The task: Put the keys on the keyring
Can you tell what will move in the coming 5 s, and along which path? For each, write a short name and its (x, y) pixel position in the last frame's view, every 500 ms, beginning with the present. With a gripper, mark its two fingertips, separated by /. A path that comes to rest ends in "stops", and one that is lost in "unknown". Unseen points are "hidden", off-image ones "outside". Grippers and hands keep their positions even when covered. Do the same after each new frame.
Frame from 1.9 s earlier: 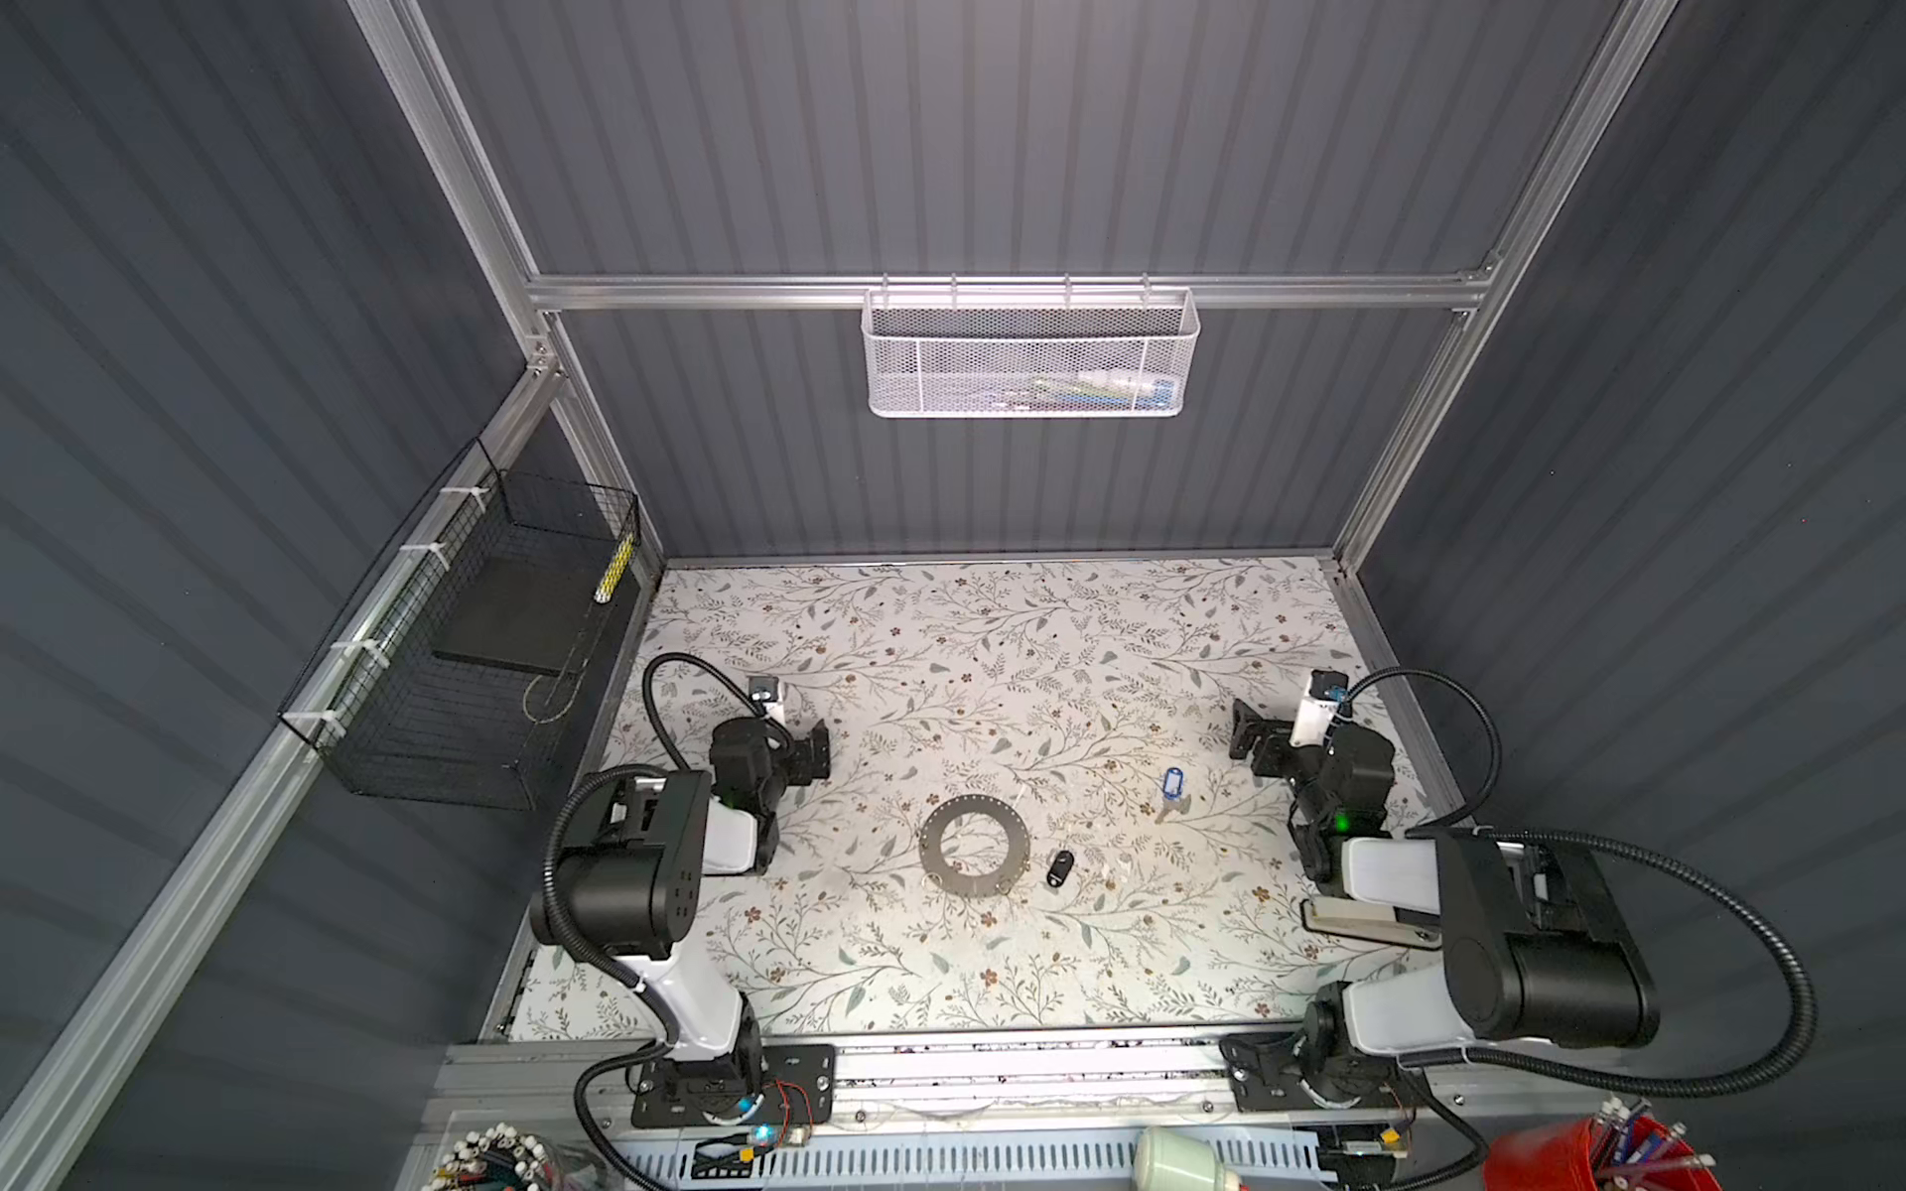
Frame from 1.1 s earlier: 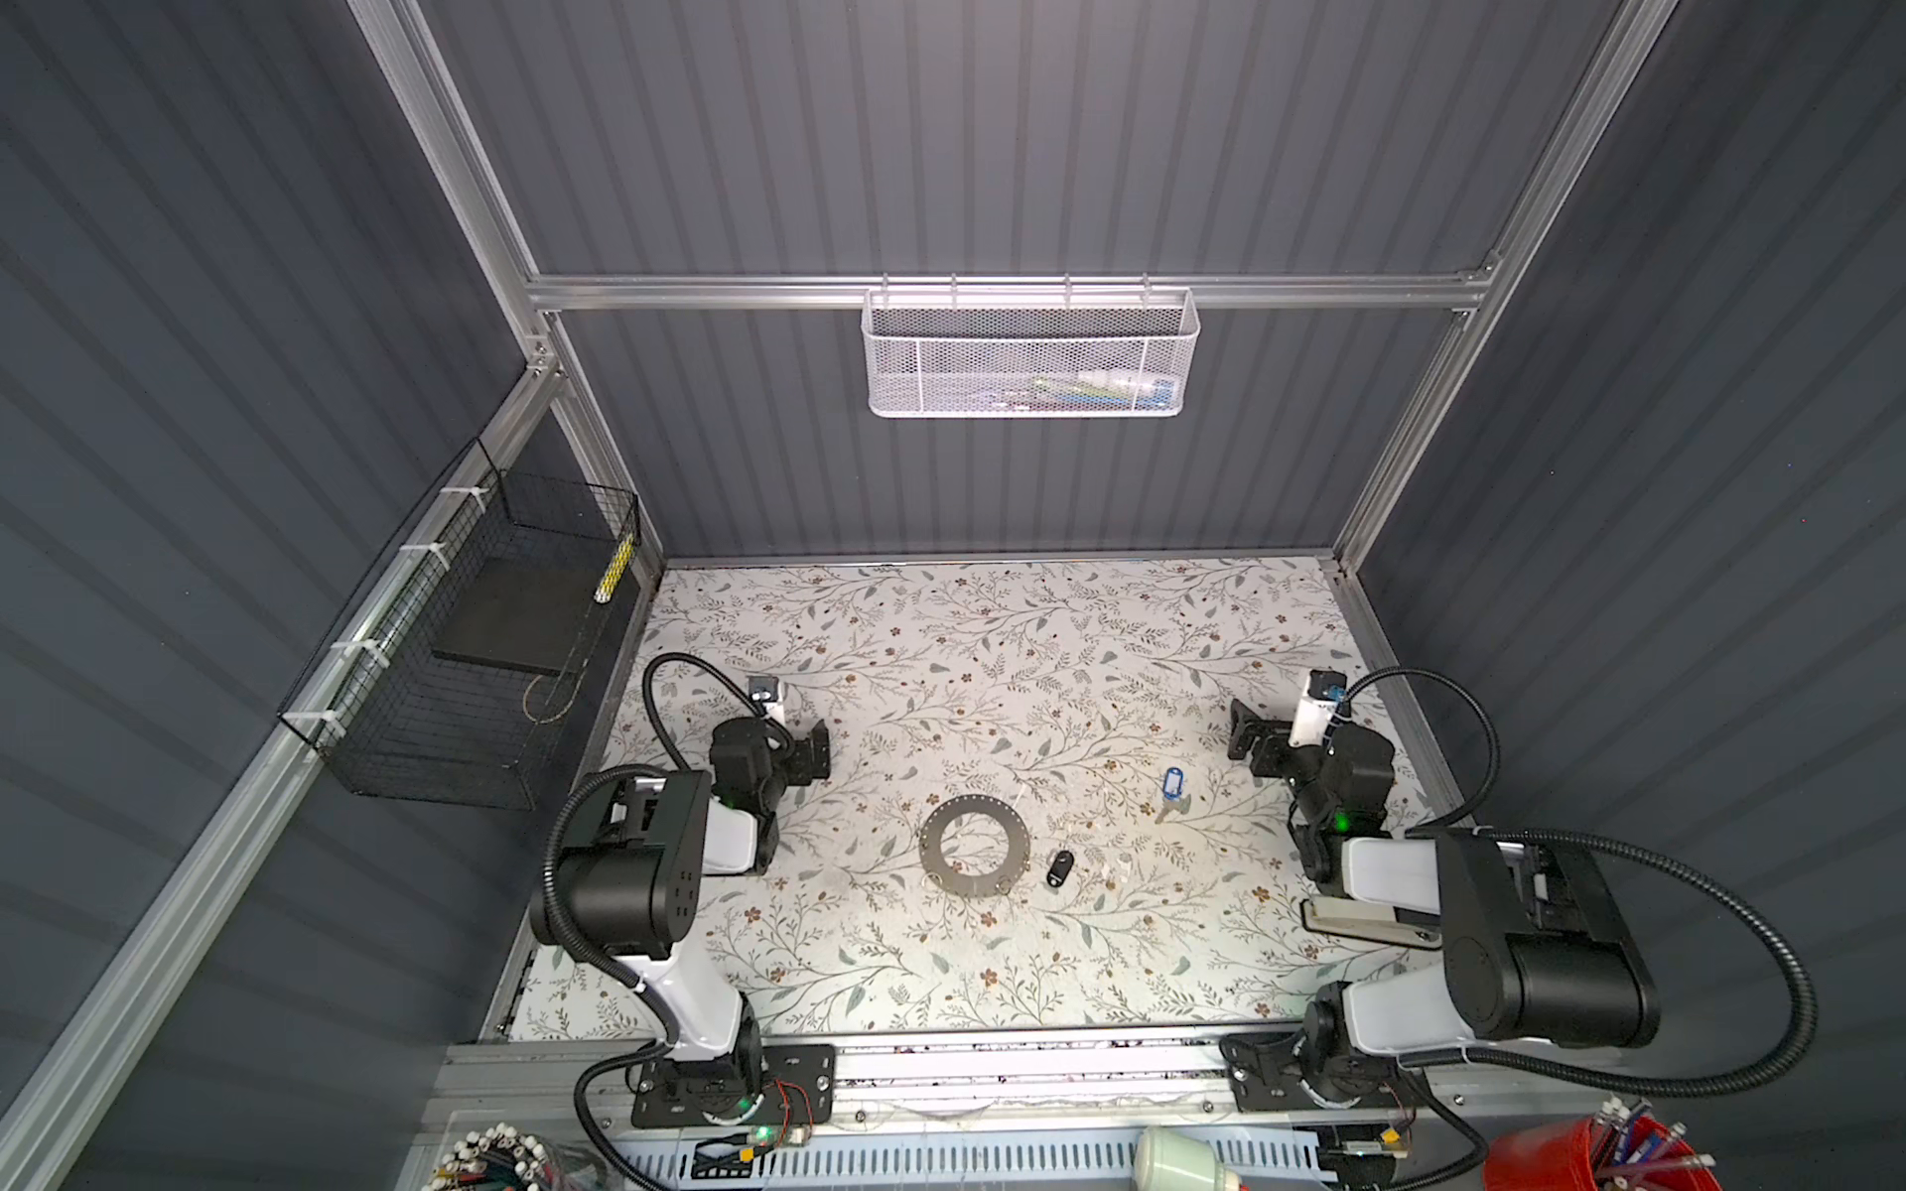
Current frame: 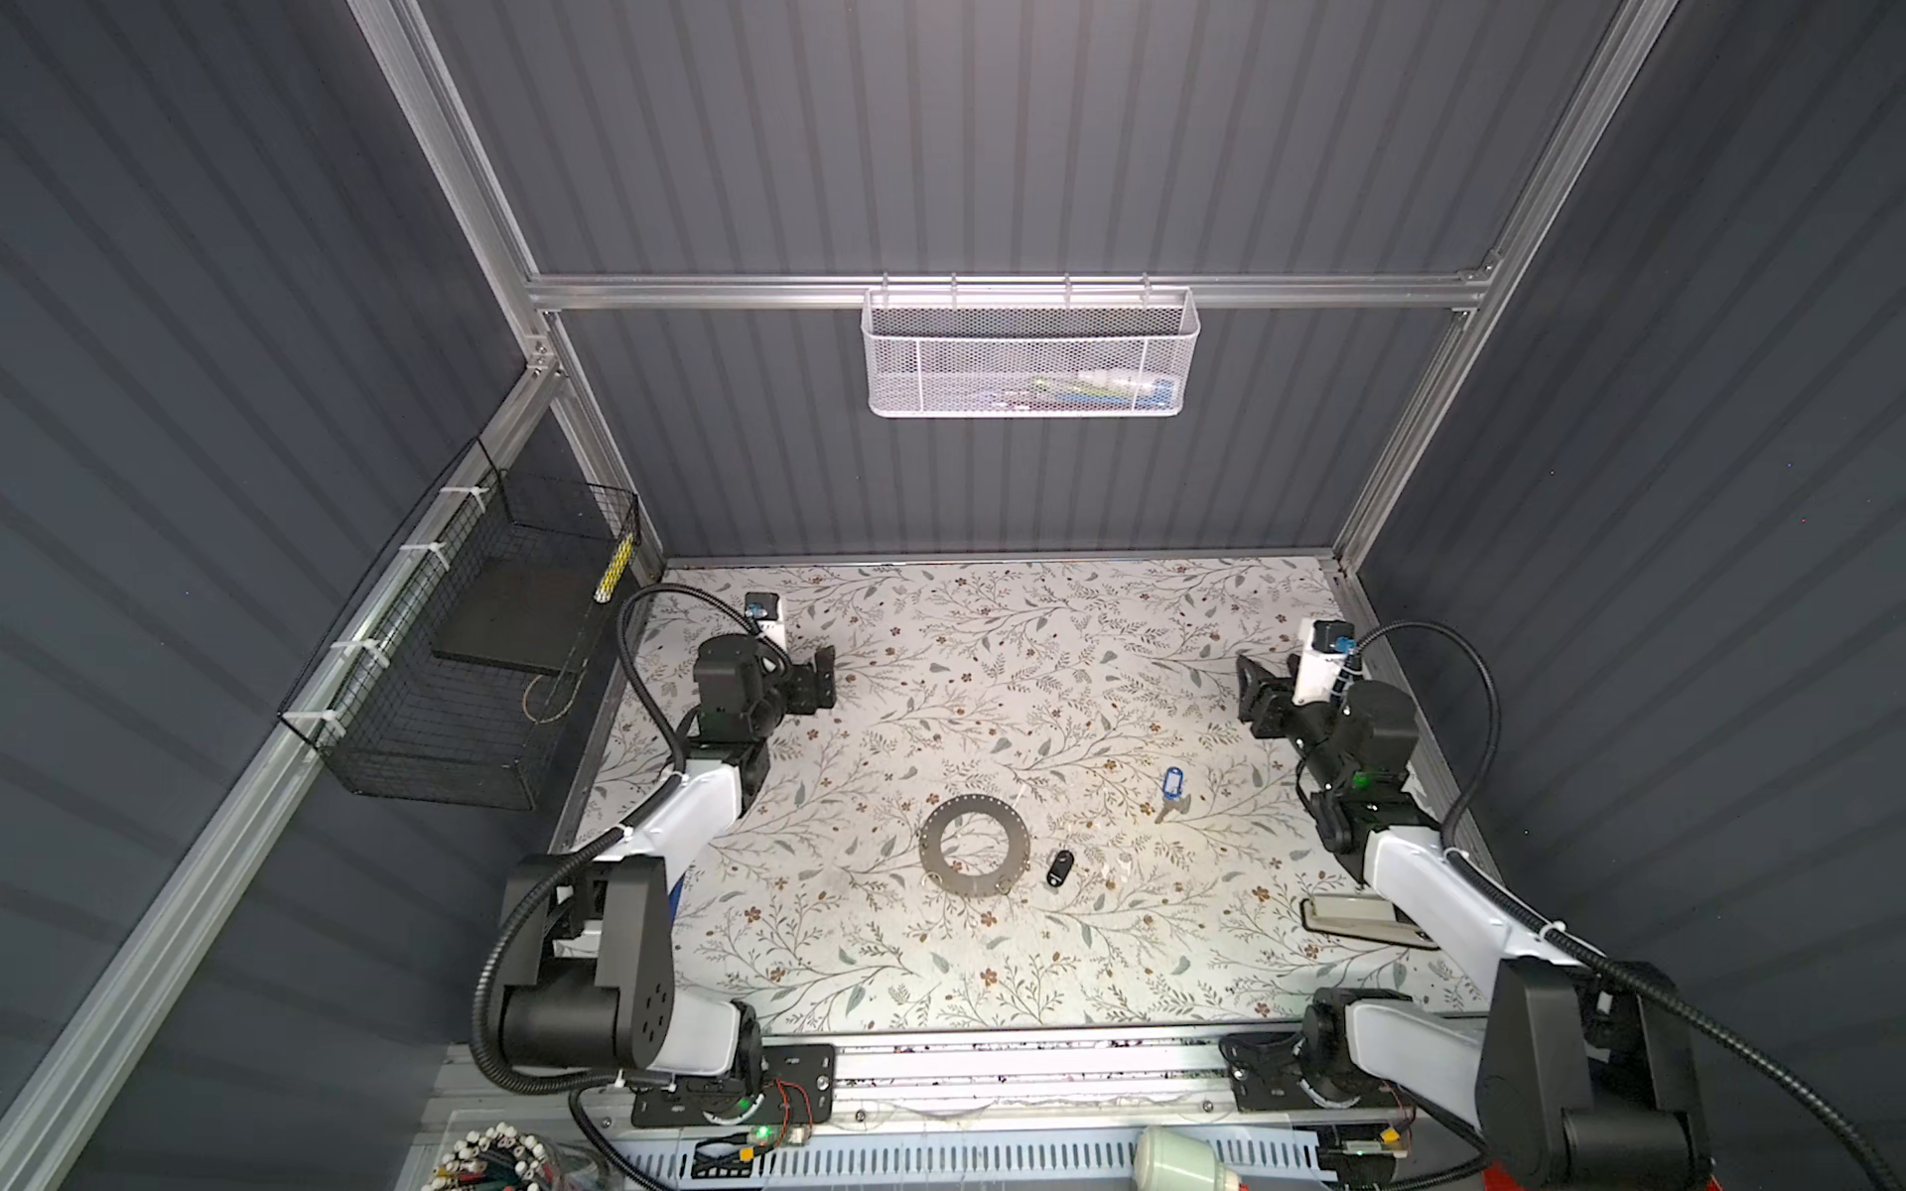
large flat metal keyring disc: (974, 843) (974, 843) (974, 843) (974, 843) (974, 843) (974, 843) (974, 843) (974, 843) (971, 845) (983, 819) (987, 759)
robot's left gripper: (768, 649)/(833, 652) (836, 690)/(887, 700) (832, 694)/(880, 700) (824, 697)/(873, 702) (819, 696)/(869, 700) (818, 698)/(868, 702) (816, 697)/(867, 701) (815, 696)/(867, 701) (814, 696)/(866, 700) (819, 680)/(865, 687) (835, 656)/(873, 665)
robot's right gripper: (1239, 661)/(1285, 660) (1121, 718)/(1157, 702) (1030, 823)/(1048, 797) (1027, 856)/(1049, 835) (1028, 868)/(1049, 851) (1020, 867)/(1040, 852) (1024, 870)/(1038, 859) (1024, 871)/(1033, 865) (1030, 870)/(1031, 869) (1037, 824)/(1037, 824) (1014, 741)/(1014, 741)

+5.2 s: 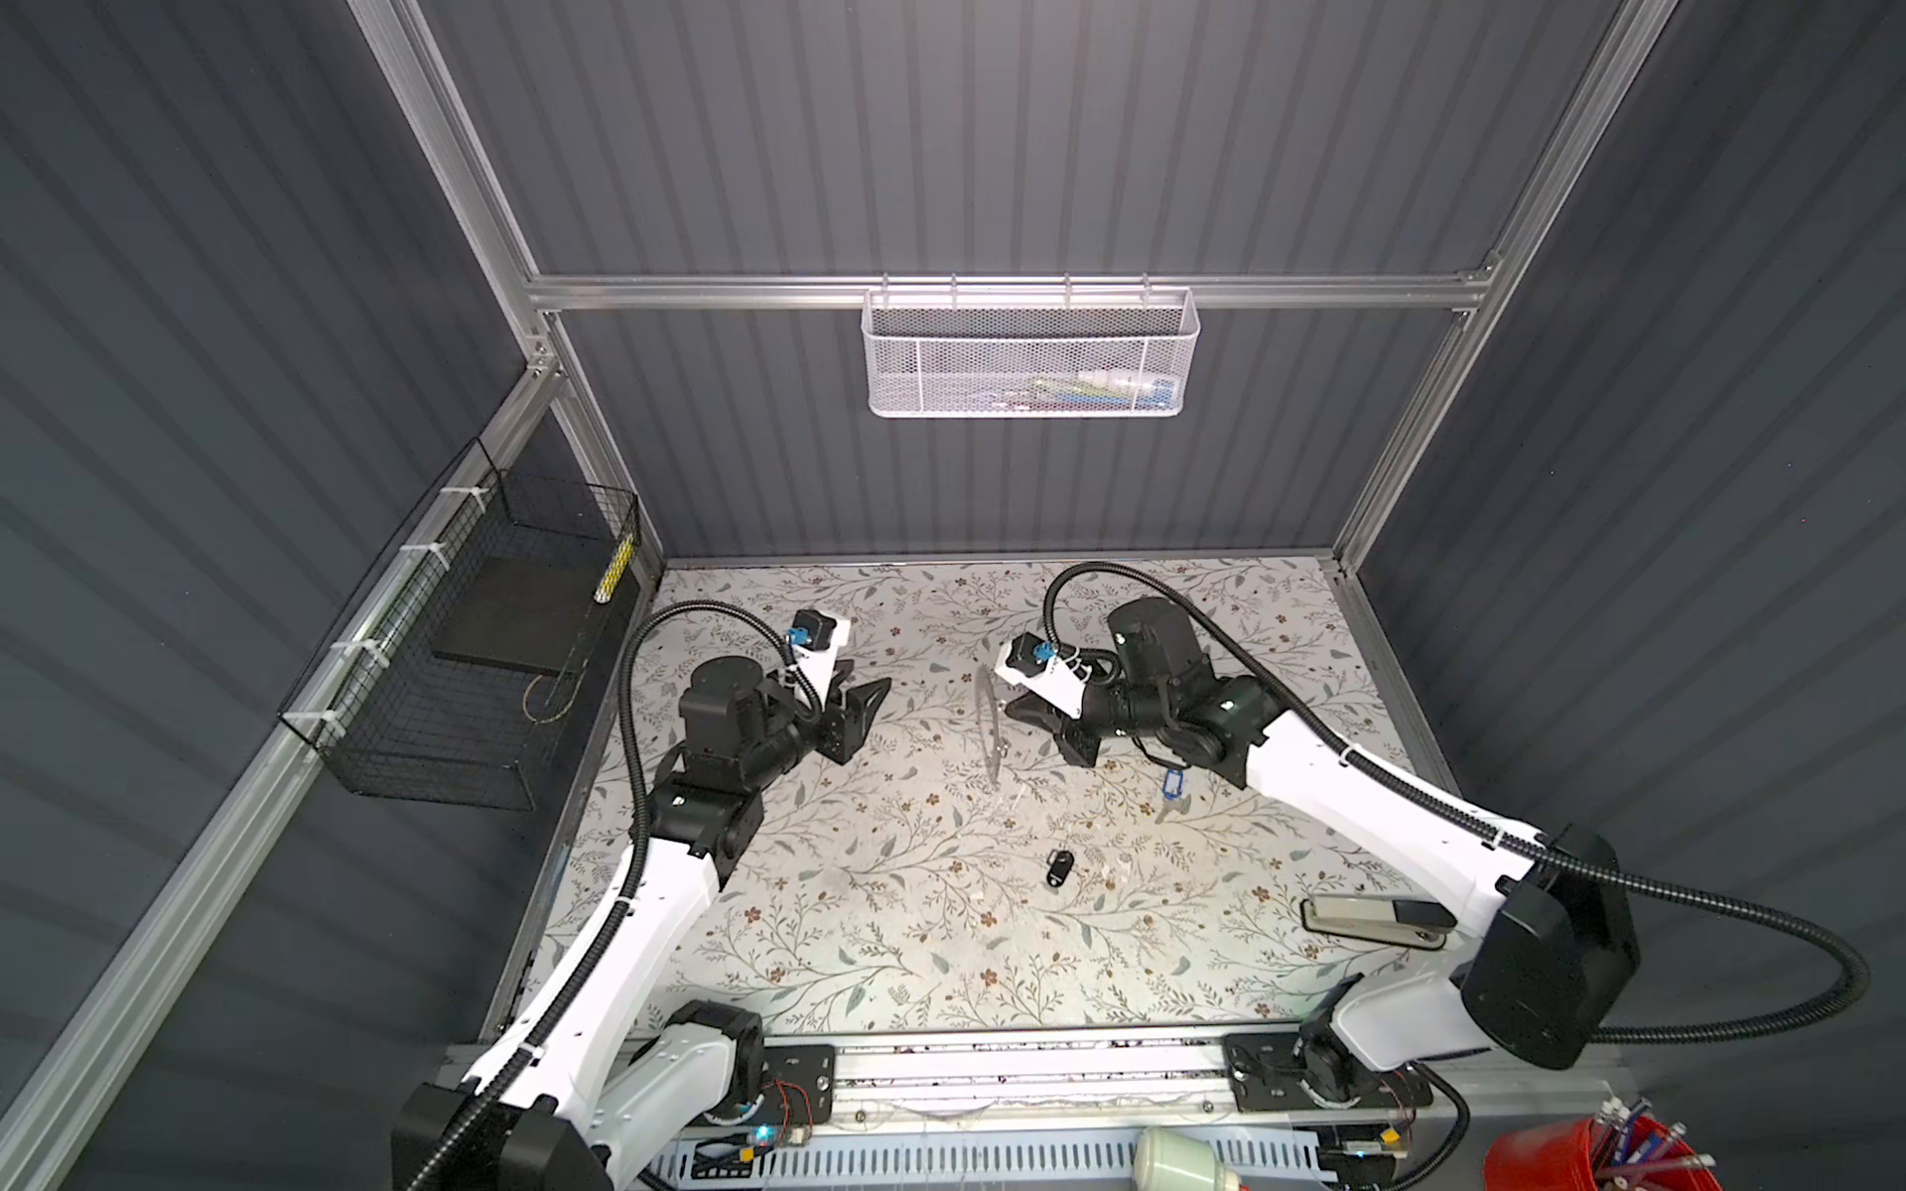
large flat metal keyring disc: (986, 727) (988, 744) (1013, 766) (1016, 769) (1020, 781) (1016, 790) stops
robot's left gripper: (856, 665)/(889, 683) (923, 708)/(937, 743) (968, 714)/(972, 737) (990, 729)/(993, 746) (992, 735)/(994, 751) (992, 741)/(994, 756) (1000, 750)/(1001, 757) stops
robot's right gripper: (1007, 713)/(1007, 713) (1007, 716)/(1007, 716) (1006, 728)/(1006, 727) (1018, 736)/(1018, 735) (1017, 743)/(1017, 742) (1016, 748)/(1016, 748) (1015, 754)/(1015, 753) (1014, 756)/(1014, 754) (1050, 738)/(1055, 714) (1039, 755)/(1041, 739) (1023, 756)/(1024, 743)

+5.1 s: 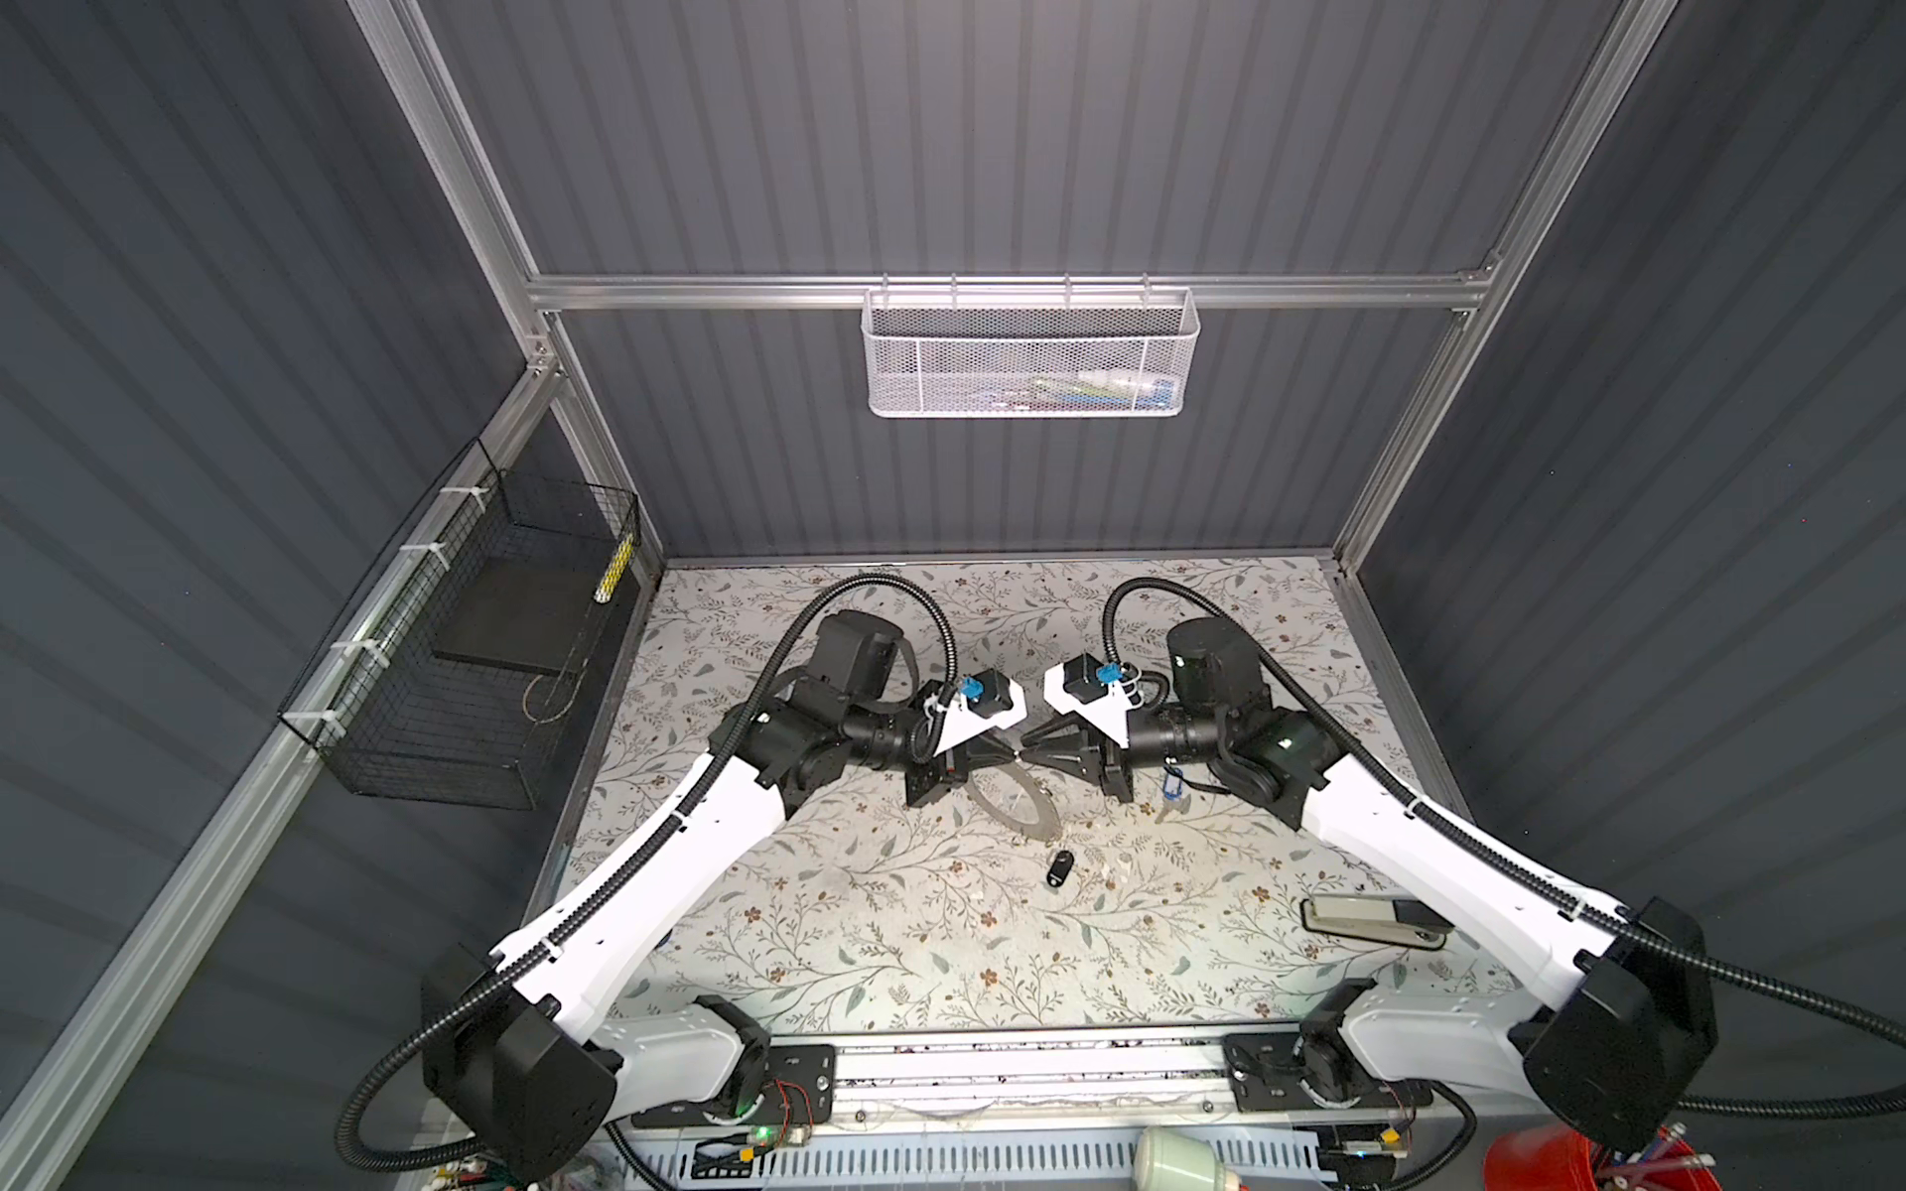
robot's left gripper: (1013, 758)/(1013, 759) (1011, 760)/(1011, 761) (1012, 761)/(1012, 762) (1012, 747)/(1015, 770) (979, 738)/(987, 770) (972, 733)/(980, 760) (985, 707)/(992, 731) (991, 703)/(996, 720) (994, 711)/(999, 727) stops
robot's right gripper: (1022, 756)/(1023, 744) (1020, 758)/(1020, 757) (1019, 762)/(1019, 756) (1019, 761)/(1019, 760) (1010, 745)/(1010, 744) (1009, 717)/(1009, 716) (1005, 710)/(1005, 710) (1004, 713)/(1004, 713) (1003, 713)/(1003, 712) (1003, 714)/(1003, 710) (1057, 730)/(1061, 690)

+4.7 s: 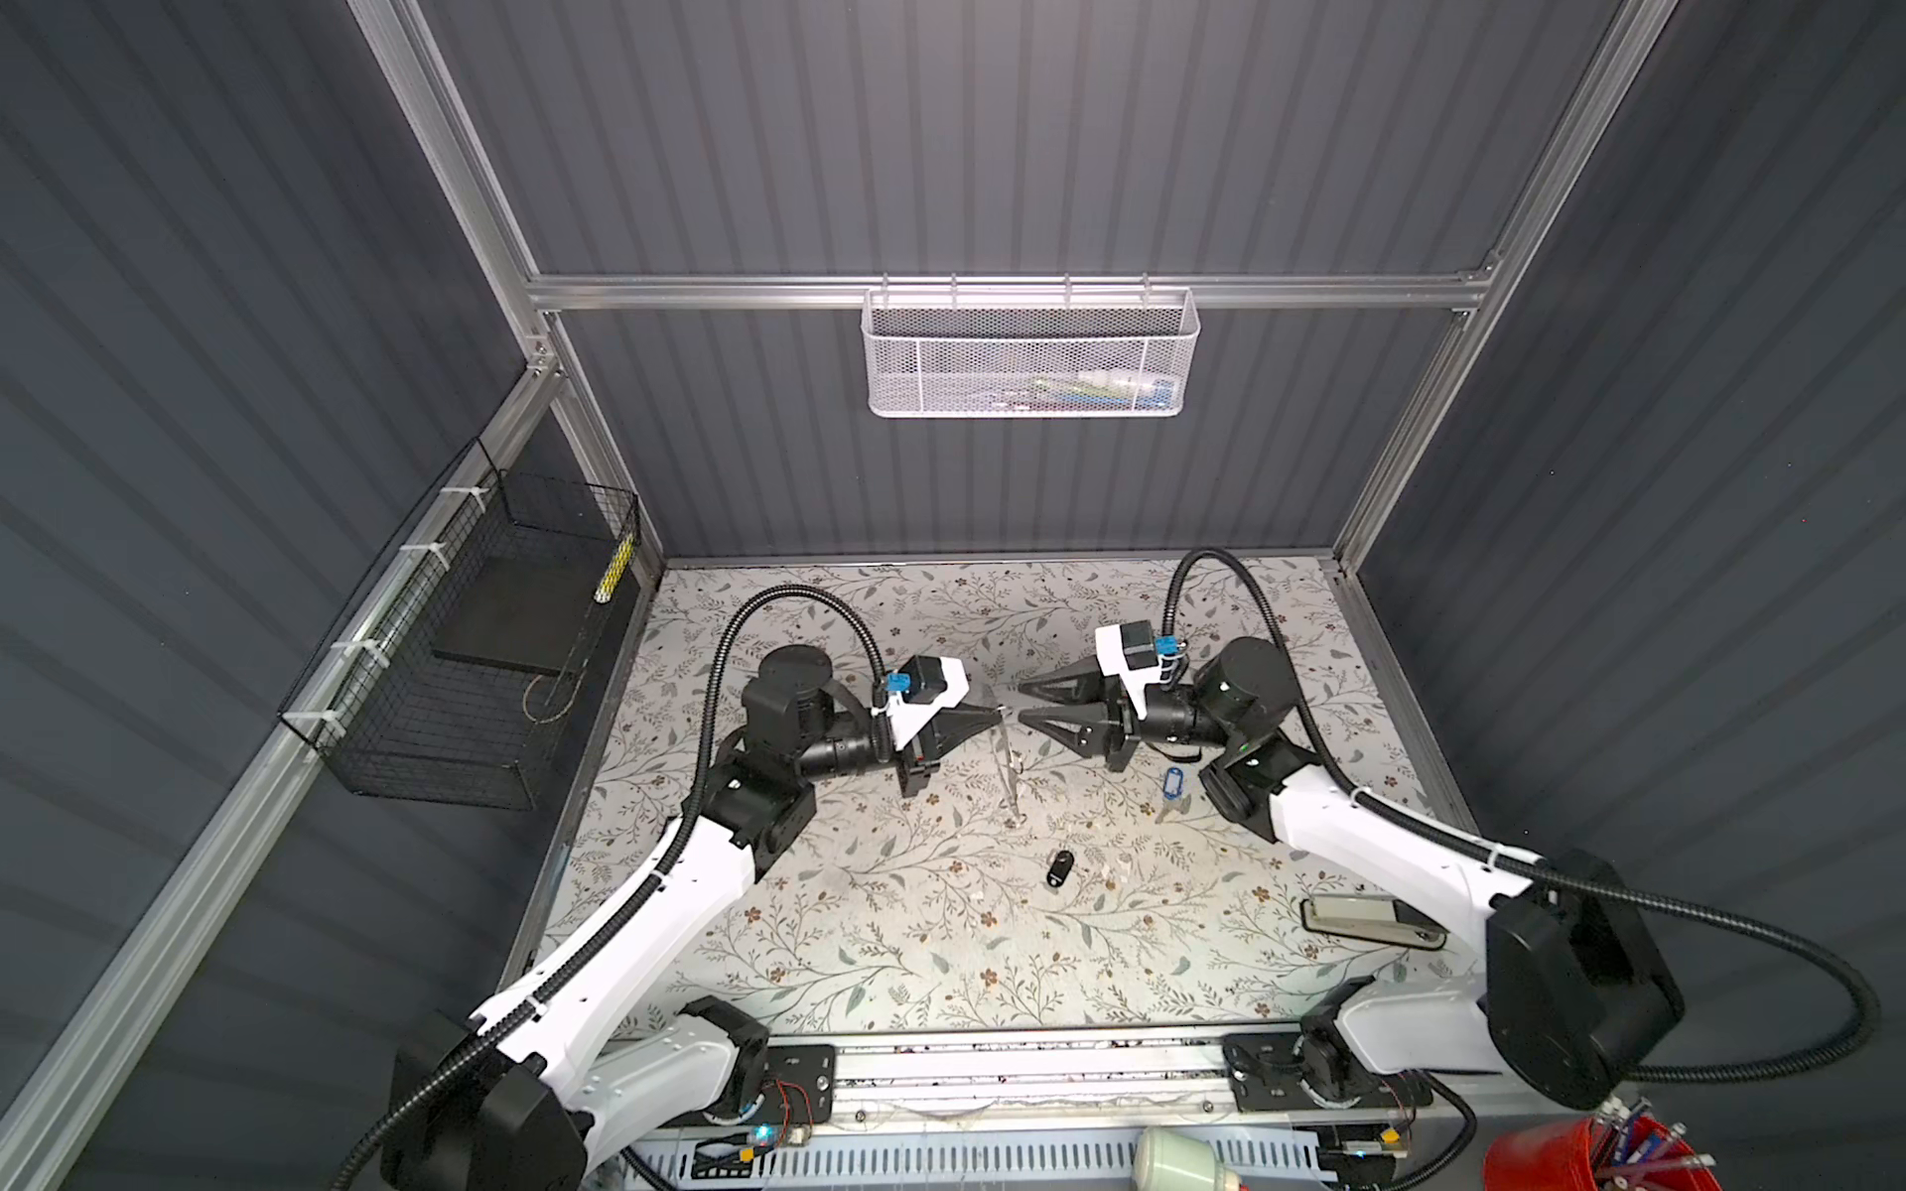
large flat metal keyring disc: (1007, 777) (1021, 777) (992, 754) (980, 764) (969, 780) stops
robot's left gripper: (1000, 717)/(1000, 717) (1003, 715)/(1003, 716) (980, 702)/(981, 702) (967, 723)/(967, 723) (947, 740)/(947, 740) stops
robot's right gripper: (1018, 717)/(1018, 689) (1067, 746)/(1073, 707) (1068, 764)/(1081, 747) (1083, 810)/(1097, 800) (1062, 857)/(1078, 841) (1063, 870)/(1074, 843) (1065, 862)/(1066, 839) (1066, 870)/(1064, 850) (1068, 861)/(1067, 853) stops

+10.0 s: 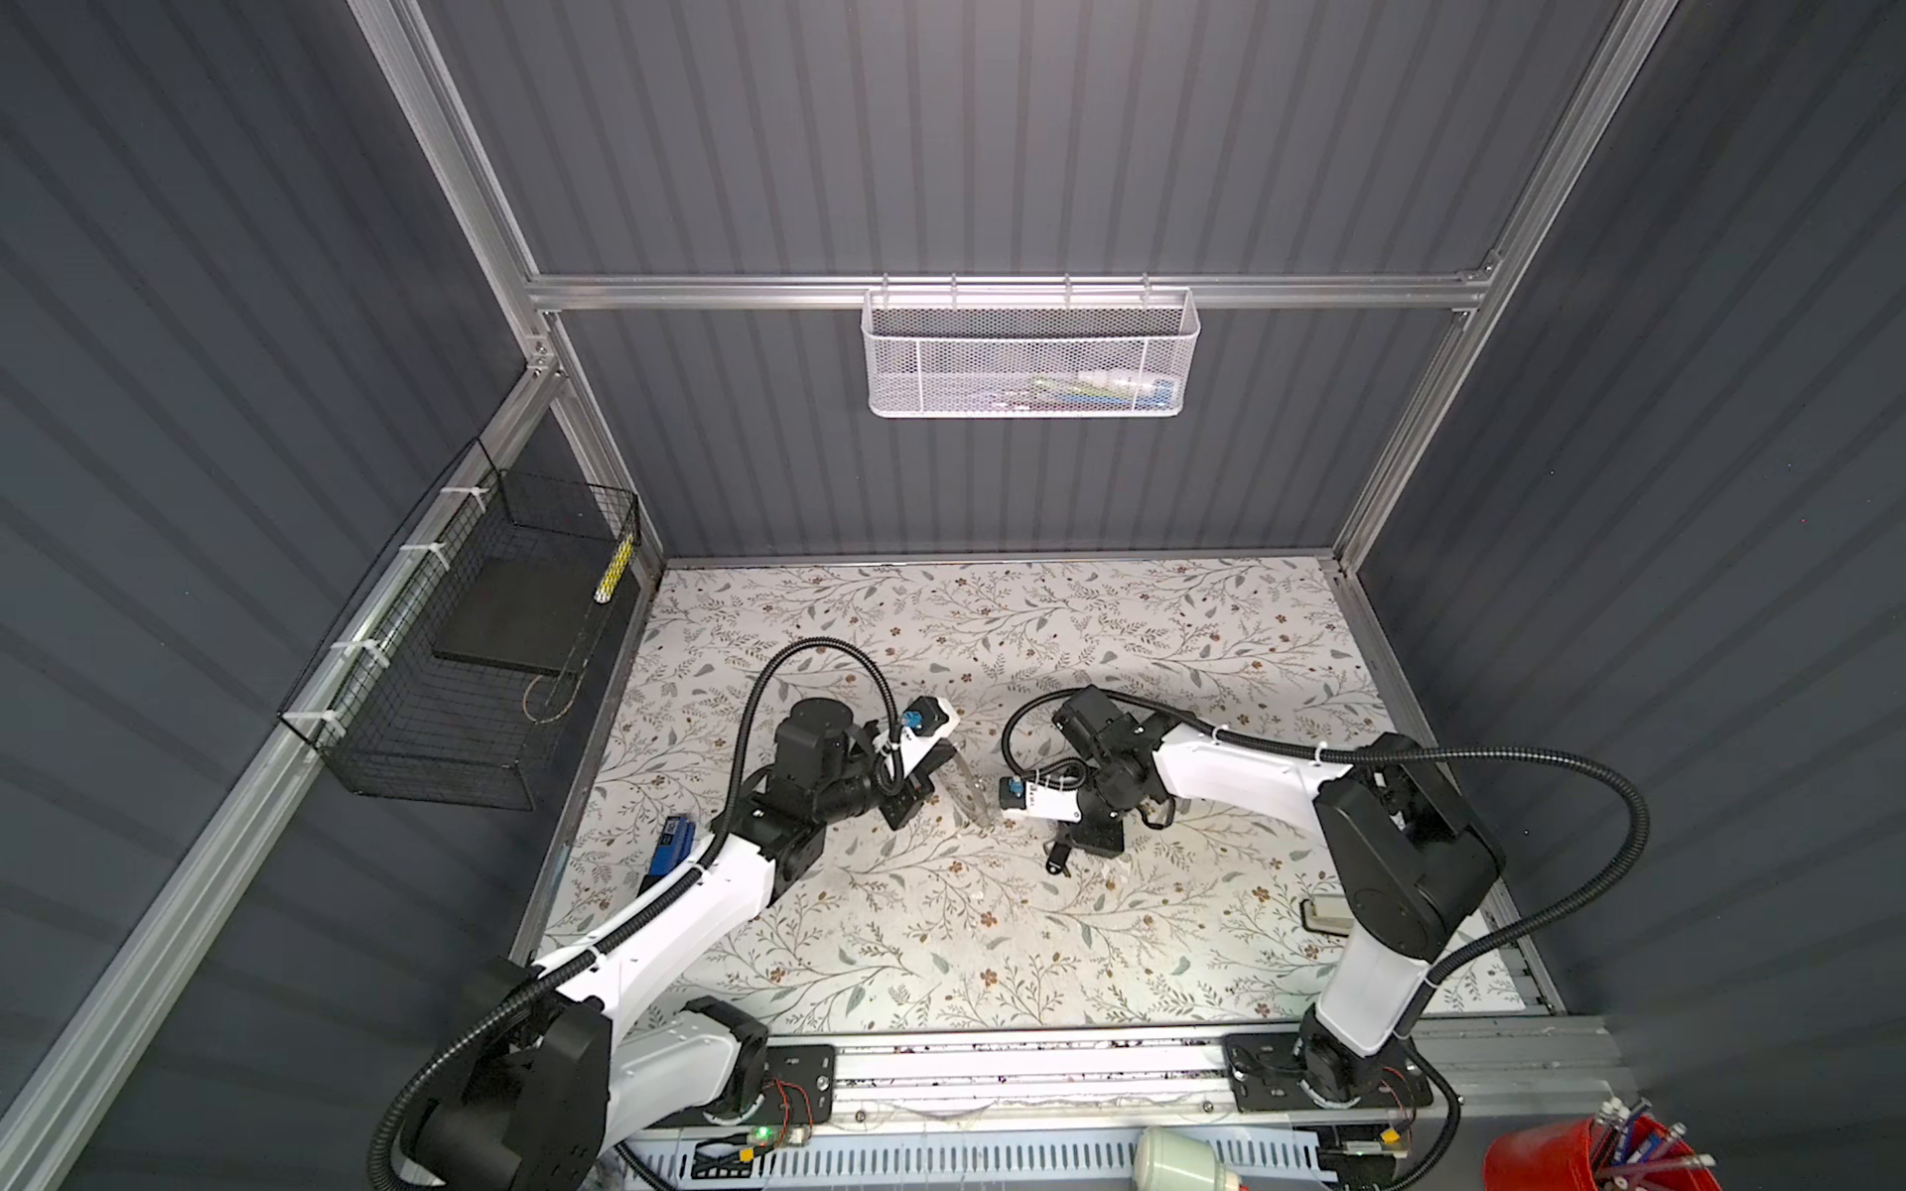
large flat metal keyring disc: (962, 789) (977, 807) (1005, 814) (1023, 823) (1037, 833) (1045, 835) (1051, 830) (1056, 841) stops
key with black tag: (1057, 855) (1066, 810) hidden hidden hidden hidden hidden (1064, 808) (1068, 815) stops
robot's left gripper: (953, 752)/(953, 752) (968, 768)/(968, 768) (999, 764)/(999, 765) (1033, 772)/(1033, 772) (1040, 774)/(1040, 774) (1043, 773)/(1043, 773) (1042, 771)/(1042, 771) (1053, 787)/(1053, 787) (1056, 798)/(1056, 798) (1067, 803)/(1067, 803) (1073, 803)/(1073, 803)
robot's right gripper: (1062, 840)/(1062, 840) (1069, 804)/(1069, 803) (1064, 818)/(1064, 818) (1062, 788)/(1062, 788) (1062, 778)/(1062, 778) (1061, 775)/(1062, 775) (1064, 773)/(1064, 773) (1065, 790)/(1073, 774) (1091, 811)/(1102, 780) (1078, 815)/(1083, 794) (1080, 805)/(1082, 797)

